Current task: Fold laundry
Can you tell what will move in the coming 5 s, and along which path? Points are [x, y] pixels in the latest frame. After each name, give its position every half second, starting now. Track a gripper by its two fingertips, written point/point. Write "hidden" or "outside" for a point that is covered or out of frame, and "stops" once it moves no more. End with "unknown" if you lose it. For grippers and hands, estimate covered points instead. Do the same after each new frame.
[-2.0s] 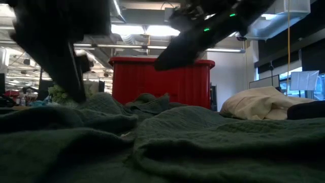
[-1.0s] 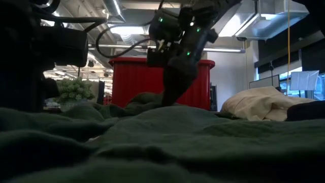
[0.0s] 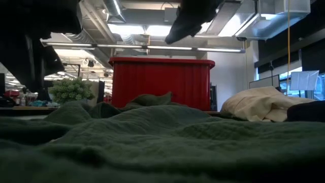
left gripper: [34, 91]/[40, 90] [12, 80]/[21, 77] outside outside outside outside outside outside outside outside outside
right gripper: [166, 41]/[170, 43] [211, 36]/[215, 37] [232, 39]/[249, 38] [253, 42]/[283, 38] [275, 48]/[313, 42] [300, 54]/[324, 49] [301, 42]/[324, 38] [309, 69]/[324, 68] [239, 77]/[324, 86] [213, 109]/[324, 121] [197, 112]/[324, 130]

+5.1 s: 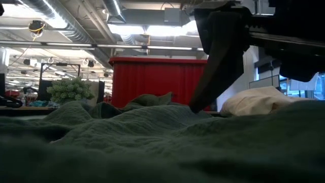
dark green garment: [165, 139] [169, 135] [173, 128] [162, 90] [150, 59] [157, 64] [149, 74] [146, 89] [143, 105] [143, 110] [142, 111]
left gripper: outside outside outside outside outside outside outside outside [111, 79]/[113, 76] [109, 96]/[112, 93] [108, 96]/[111, 93]
right gripper: [193, 110]/[324, 130] [188, 98]/[324, 117] [226, 64]/[293, 72] outside outside outside outside outside [202, 78]/[206, 83] [204, 103]/[208, 106] [203, 104]/[207, 107]

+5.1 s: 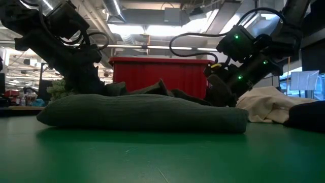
left gripper: [108, 97]/[111, 94] [115, 91]/[119, 85] [108, 73]/[112, 70] [107, 72]/[110, 70] [112, 68]/[115, 66] [124, 76]/[127, 74] [137, 95]/[142, 92] [136, 98]/[141, 94] [142, 72]/[159, 72] [90, 89]/[146, 92] [109, 95]/[154, 90]
right gripper: [203, 104]/[207, 107] [203, 101]/[215, 105] [205, 91]/[210, 96] [203, 85]/[207, 89] [201, 79]/[205, 84] [195, 62]/[199, 70] [193, 58]/[198, 67] [191, 53]/[196, 63] [191, 52]/[195, 63] [191, 51]/[194, 62] [191, 50]/[193, 59]

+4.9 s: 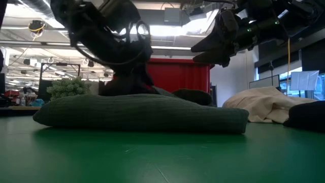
left gripper: [104, 95]/[154, 91] [127, 93]/[153, 83] [156, 67]/[162, 65] [158, 65]/[162, 63] [159, 65]/[163, 63] [159, 67]/[162, 65] [156, 71]/[159, 69] [155, 74]/[158, 71] [154, 75]/[158, 72] [155, 75]/[158, 72] [154, 71]/[157, 69]
right gripper: [191, 50]/[193, 59] [191, 50]/[193, 59] [201, 42]/[198, 50] [212, 61]/[214, 65] [217, 65]/[220, 68] [218, 83]/[230, 84] [212, 85]/[218, 89] [200, 89]/[206, 101] [196, 82]/[196, 93] [199, 95]/[201, 99] [196, 87]/[198, 90]

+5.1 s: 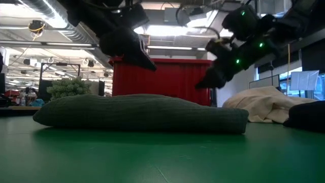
left gripper: [153, 71]/[156, 68] [150, 65]/[153, 63] [146, 64]/[150, 62] [142, 63]/[146, 60] [140, 58]/[143, 56] [137, 45]/[140, 42] [131, 28]/[135, 24] [125, 30]/[128, 27] [123, 15]/[127, 10] stops
right gripper: [195, 85]/[197, 88] [192, 70]/[195, 73] [191, 66]/[194, 69] [189, 57]/[191, 61] [189, 46]/[192, 49] [197, 38]/[200, 42] [208, 22]/[211, 26] [215, 18]/[218, 23] [215, 11]/[218, 16] [223, 1]/[227, 3] [223, 0]/[227, 2]

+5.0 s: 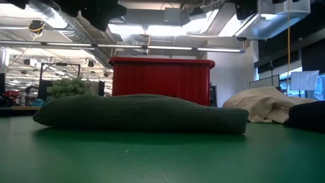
left gripper: [123, 15]/[127, 10] [119, 21]/[123, 16] [114, 28]/[118, 23] [115, 31]/[119, 26] [110, 46]/[114, 41] [105, 51]/[109, 45] [101, 53]/[105, 45] [97, 55]/[101, 45] [99, 58]/[101, 46] [74, 60]/[88, 47] [41, 60]/[76, 69]
right gripper: [223, 0]/[227, 2] [221, 1]/[225, 5] [219, 3]/[222, 8] [230, 17]/[233, 22] [228, 47]/[232, 51] [226, 50]/[229, 54] [225, 45]/[228, 50] [223, 41]/[226, 46] [222, 39]/[225, 45] [225, 37]/[227, 45] [208, 46]/[246, 25]

